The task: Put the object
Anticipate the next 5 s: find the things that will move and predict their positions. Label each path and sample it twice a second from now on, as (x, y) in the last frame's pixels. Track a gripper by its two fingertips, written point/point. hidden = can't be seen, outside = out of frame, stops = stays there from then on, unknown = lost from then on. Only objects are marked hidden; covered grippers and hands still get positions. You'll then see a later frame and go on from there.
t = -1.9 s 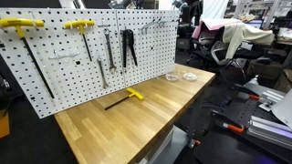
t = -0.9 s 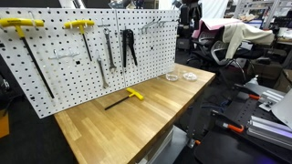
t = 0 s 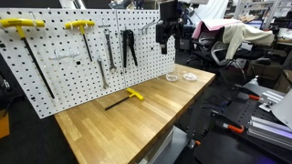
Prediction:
gripper: (176, 49)/(164, 54) (169, 52)/(156, 58) (159, 65)/(143, 71) (146, 73)/(127, 79) (143, 73)/(124, 78) (134, 75)/(111, 75) (134, 75)/(112, 75) (138, 79)/(118, 78) (138, 90)/(119, 87) (138, 90)/(119, 88) (134, 88)/(118, 85)

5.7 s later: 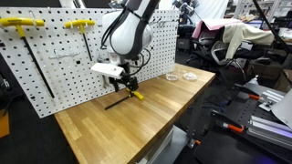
yellow T-handle hex key: (127, 97) (127, 97) (127, 97) (127, 97) (126, 97) (125, 88) (139, 84) (131, 80) (117, 79) (104, 79) (104, 80)
gripper: (132, 96)/(118, 91) (132, 100)/(119, 95) (130, 102)/(119, 97) (126, 102)/(121, 99) (123, 100)/(122, 100) (122, 92)/(121, 91) (141, 90)/(139, 90) (130, 83)/(128, 83) (118, 82)/(116, 83) (105, 84)/(103, 85) (106, 85)/(103, 86)

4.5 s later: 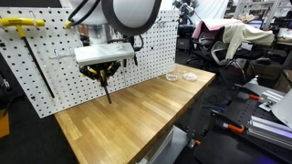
yellow T-handle hex key: (103, 79) (104, 80) (90, 82) (74, 73) (62, 60) (61, 60) (64, 61) (67, 61) stops
gripper: (105, 84)/(102, 85) (106, 85)/(103, 86) (93, 87)/(90, 88) (77, 80)/(74, 81) (64, 65)/(61, 66) (61, 64)/(58, 64) (63, 64)/(60, 64) (72, 70)/(70, 71) (79, 72)/(66, 75) (83, 75)/(60, 81) (84, 74)/(60, 81)

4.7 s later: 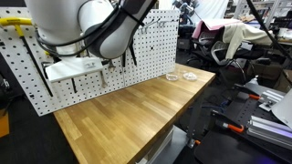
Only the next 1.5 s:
gripper: (84, 75)/(60, 81) (83, 75)/(59, 81) (100, 77)/(79, 85) (111, 78)/(92, 86)

